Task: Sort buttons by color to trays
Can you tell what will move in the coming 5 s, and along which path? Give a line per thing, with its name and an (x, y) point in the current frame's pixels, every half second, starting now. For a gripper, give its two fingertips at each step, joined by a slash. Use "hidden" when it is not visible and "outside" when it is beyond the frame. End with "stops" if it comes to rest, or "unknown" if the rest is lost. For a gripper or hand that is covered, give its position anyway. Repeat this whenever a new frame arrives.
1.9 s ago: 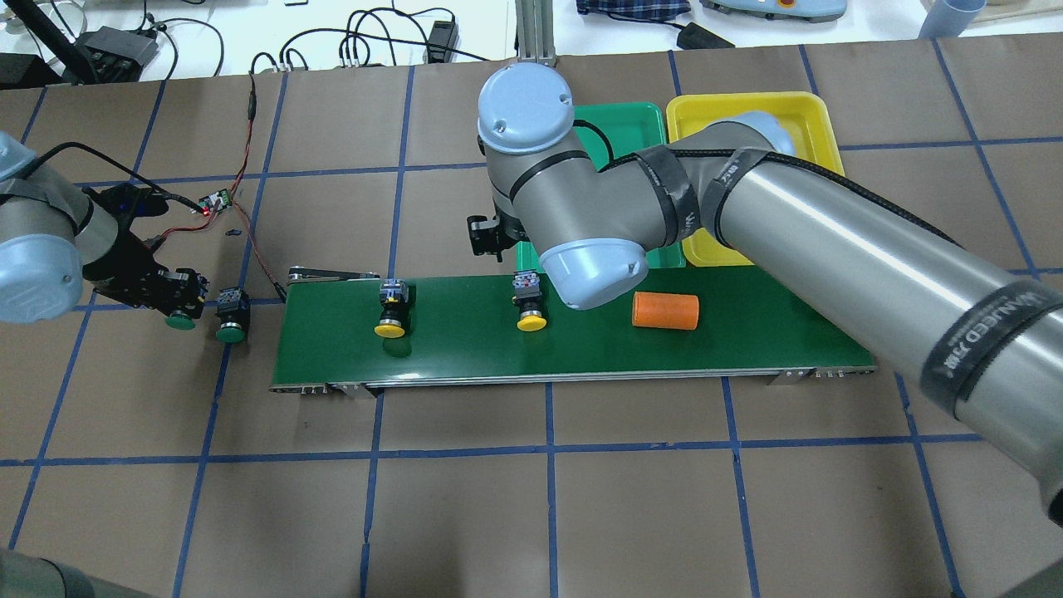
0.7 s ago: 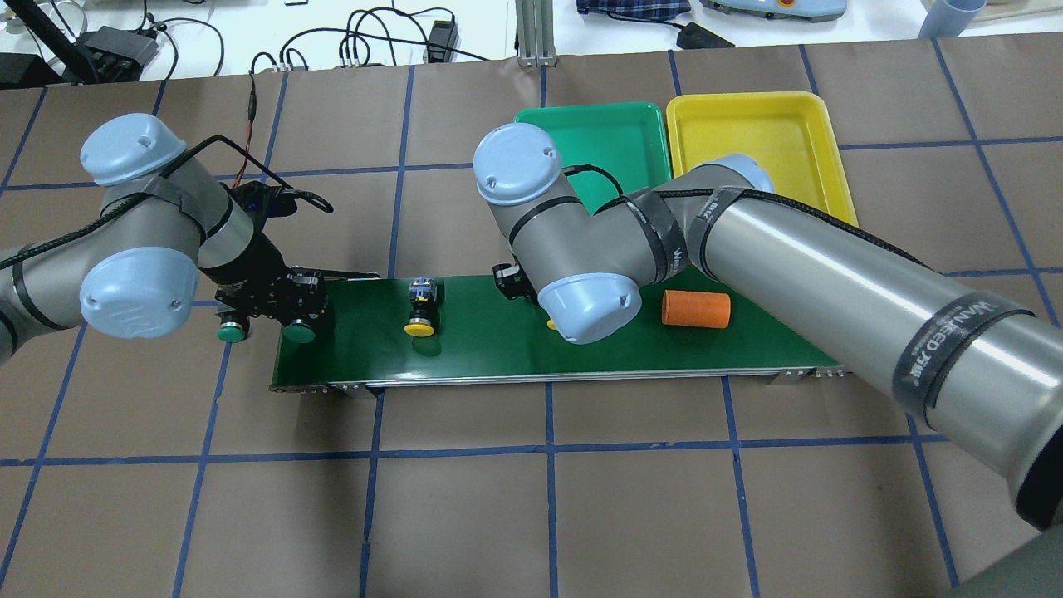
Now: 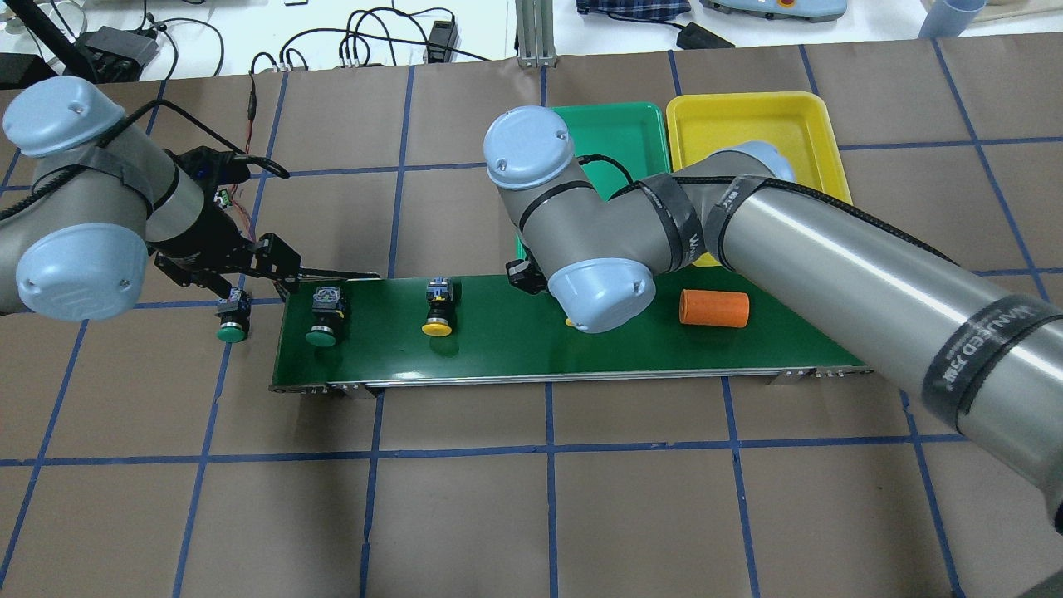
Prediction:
yellow push button: (575, 299) (641, 251) (710, 221) (778, 194) (778, 211) (777, 219) (777, 219) hidden hidden hidden hidden
yellow push button: (438, 307) (451, 306) (463, 306) (476, 306) (488, 306) (502, 306) (514, 304) (527, 304) (539, 304) (550, 304) (567, 295)
green push button: (326, 316) (338, 316) (350, 315) (363, 314) (377, 314) (389, 314) (401, 314) (415, 314) (426, 313) (437, 312) (449, 312)
green push button: (233, 316) (233, 316) (233, 316) (233, 316) (226, 312) (215, 302) (262, 301) (297, 317) (313, 320) (326, 319) (338, 319)
plain orange cylinder: (714, 309) (726, 307) (740, 307) (754, 306) (767, 306) (781, 306) (793, 304) (807, 304) hidden hidden hidden
robot's left gripper: (231, 293)/(293, 288) (167, 285)/(227, 282) (177, 303)/(233, 297) (199, 313)/(251, 306) (219, 317)/(246, 313) (208, 302)/(232, 299) (253, 291)/(279, 289) (293, 319)/(318, 318) (292, 312)/(323, 312) (249, 287)/(311, 288) (204, 251)/(279, 254)
robot's right gripper: (559, 291)/(586, 284) (618, 248)/(645, 238) (719, 189)/(743, 176) (757, 197)/(783, 181) (742, 206)/(793, 177) (672, 211)/(733, 190) (578, 244)/(644, 231) (529, 282)/(595, 273) (524, 302)/(586, 296) (518, 288)/(577, 284) (541, 285)/(566, 283)

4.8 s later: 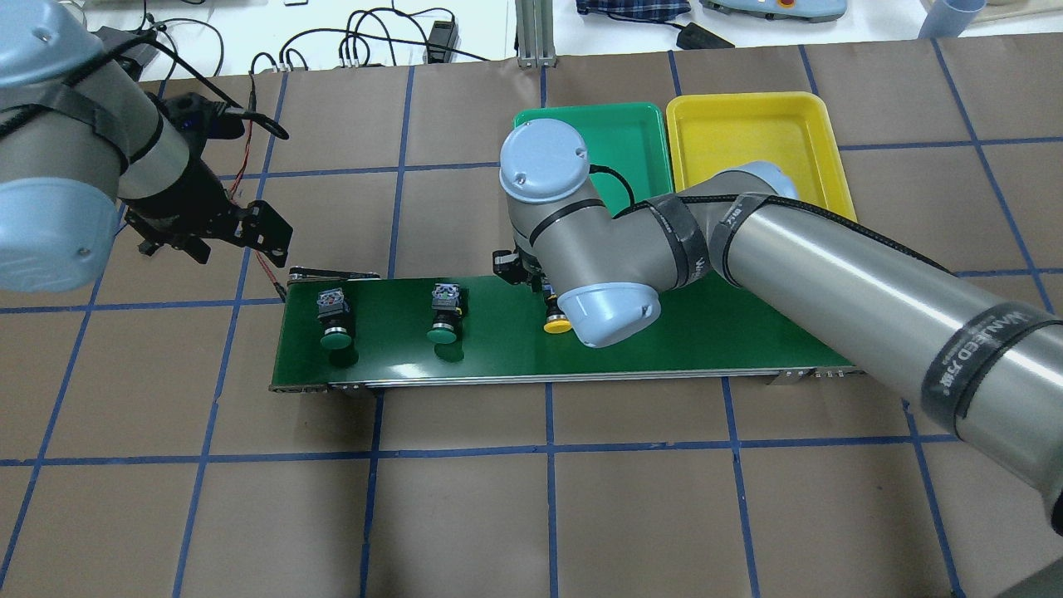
yellow push button: (556, 304) (586, 280) (615, 256) (659, 240) (705, 227) (737, 215) (736, 211) hidden hidden hidden hidden
green push button: (445, 312) (457, 312) (469, 311) (482, 311) (495, 311) (508, 311) (521, 311) (533, 311) (547, 310) (559, 310) (570, 300)
green push button: (334, 319) (346, 318) (358, 317) (371, 317) (383, 317) (396, 317) (410, 317) (422, 316) (435, 315) (446, 315) (458, 314)
plain orange cylinder: hidden hidden (885, 312) (880, 330) (874, 352) (870, 367) stops
orange cylinder with white print: hidden hidden (937, 347) hidden hidden hidden hidden (955, 390) stops
robot's left gripper: (212, 258)/(283, 261) (205, 250)/(286, 254) (199, 248)/(283, 254) (196, 247)/(283, 249) (186, 242)/(276, 244) (182, 240)/(273, 241) (179, 238)/(271, 240) stops
robot's right gripper: (532, 284)/(570, 281) (545, 281)/(568, 280) (586, 240)/(608, 236) (677, 204)/(699, 196) (729, 191)/(749, 181) (712, 188)/(748, 171) (670, 197)/(726, 180) (603, 257)/(667, 248) (560, 305)/(625, 301) (548, 303)/(609, 300) (548, 296)/(603, 293)

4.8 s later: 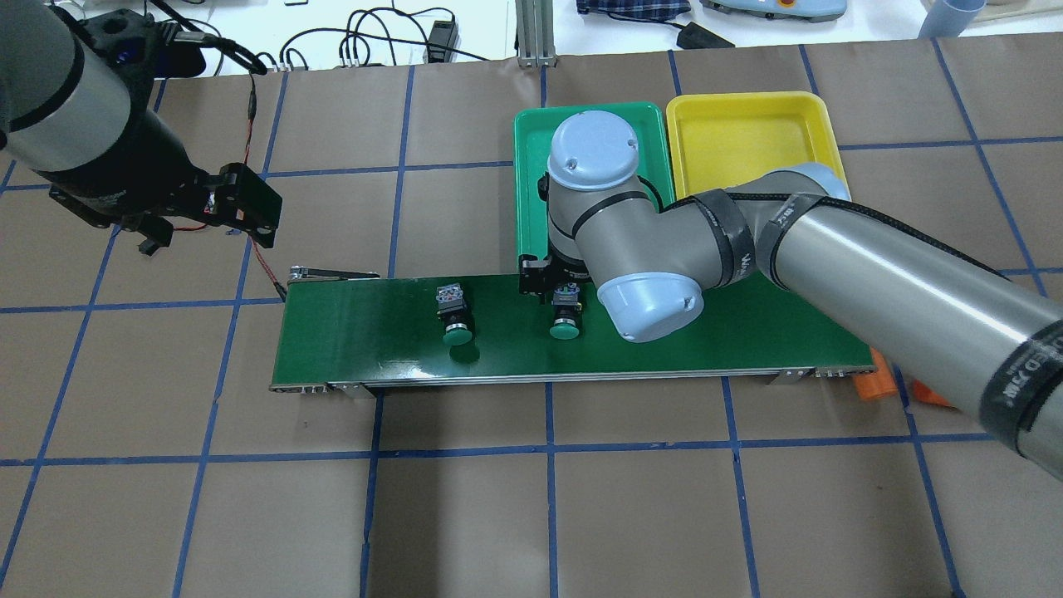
green push button: (566, 309) (576, 285) (586, 261) (596, 237) (593, 233) (590, 231) (590, 231) hidden hidden hidden hidden
green push button: (453, 314) (465, 314) (476, 314) (488, 314) (500, 313) (512, 312) (523, 312) (536, 312) (546, 312) (556, 312) (570, 312)
robot's left gripper: (175, 238)/(268, 238) (173, 238)/(267, 238) (173, 240)/(267, 241) (173, 238)/(266, 239) (174, 240)/(267, 241) (177, 245)/(270, 245) (176, 242)/(268, 244) (177, 256)/(270, 257) (197, 282)/(283, 283) (201, 287)/(286, 287) (209, 275)/(292, 273)
robot's right gripper: (546, 297)/(604, 294) (562, 300)/(591, 298) (572, 283)/(599, 281) (580, 230)/(608, 225) (582, 200)/(608, 195) (573, 205)/(618, 197) (557, 229)/(619, 220) (537, 289)/(602, 284) (538, 304)/(601, 299) stops

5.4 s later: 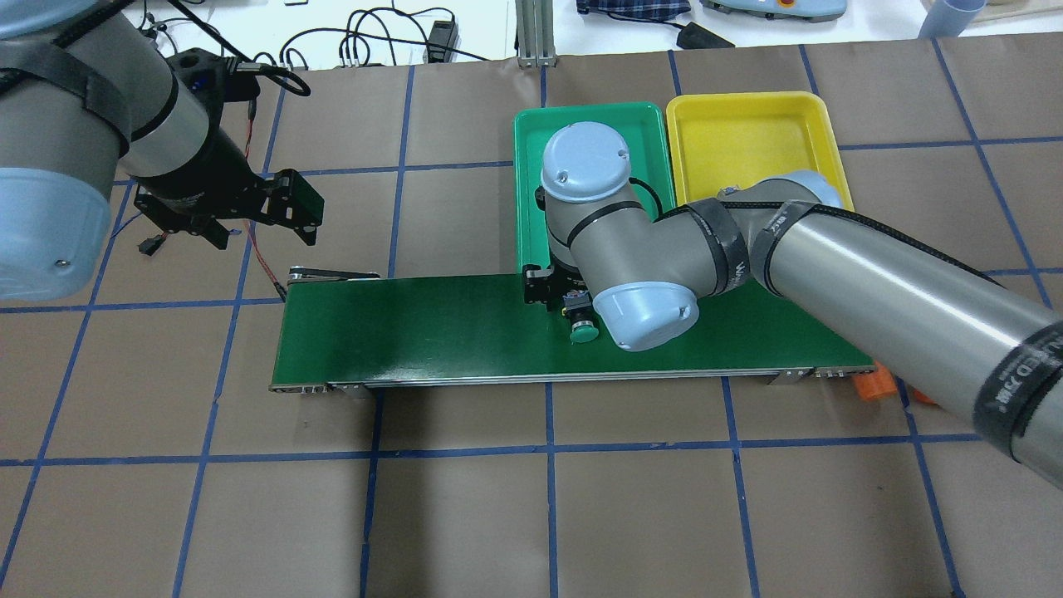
green push button: (580, 312) (590, 310) (589, 294) (583, 244) (577, 195) (579, 174) (586, 174) (588, 185) stops
robot's left gripper: (230, 242)/(310, 238) (230, 228)/(312, 225) stops
robot's right gripper: (551, 303)/(612, 296) (577, 297)/(607, 291) (574, 278)/(602, 273) (560, 225)/(588, 221) (557, 173)/(584, 169) (568, 159)/(594, 156) (575, 161)/(600, 158) (567, 157)/(609, 152) (559, 133)/(618, 127) (579, 117)/(645, 108) (643, 114)/(724, 104)

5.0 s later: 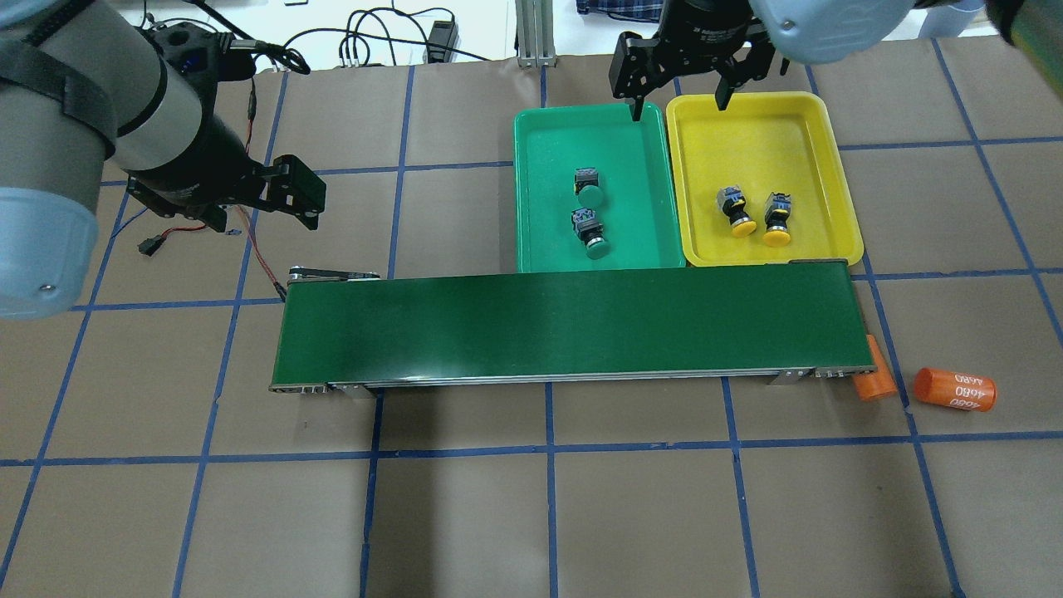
robot's right gripper: (639, 114)/(719, 104) (679, 120)/(773, 108) (691, 150)/(790, 139) (698, 209)/(797, 197) (699, 200)/(797, 185) (695, 195)/(792, 178) (691, 189)/(786, 172) (690, 186)/(784, 168) (689, 179)/(783, 162) stops

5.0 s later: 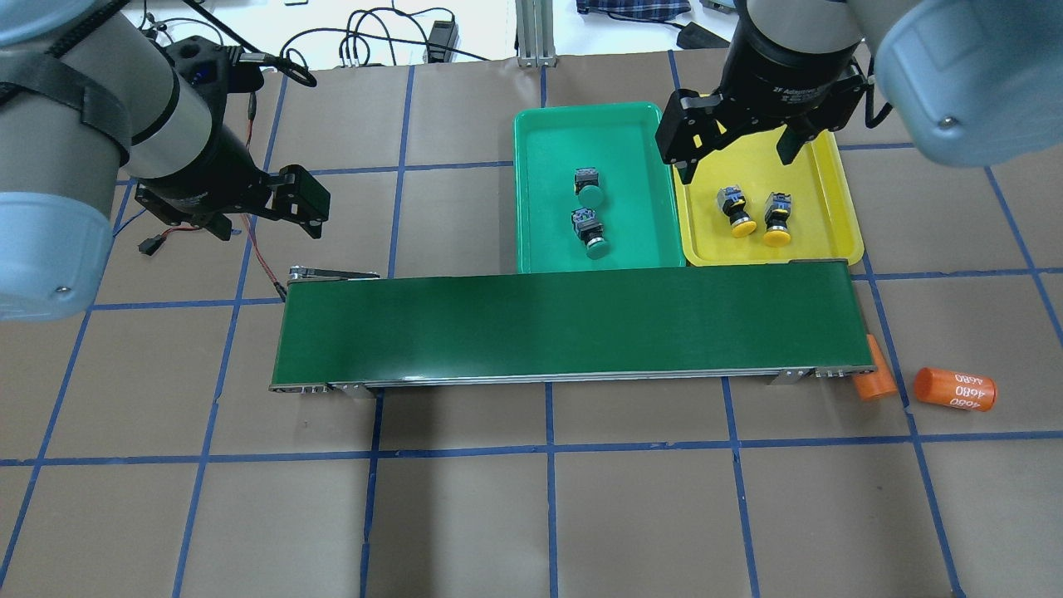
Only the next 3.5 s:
robot's left gripper: (233, 232)/(315, 230) (234, 233)/(316, 230) (246, 236)/(327, 235) (240, 238)/(323, 238) (246, 254)/(327, 254) (257, 263)/(337, 263) (254, 263)/(335, 266) (234, 244)/(316, 251)

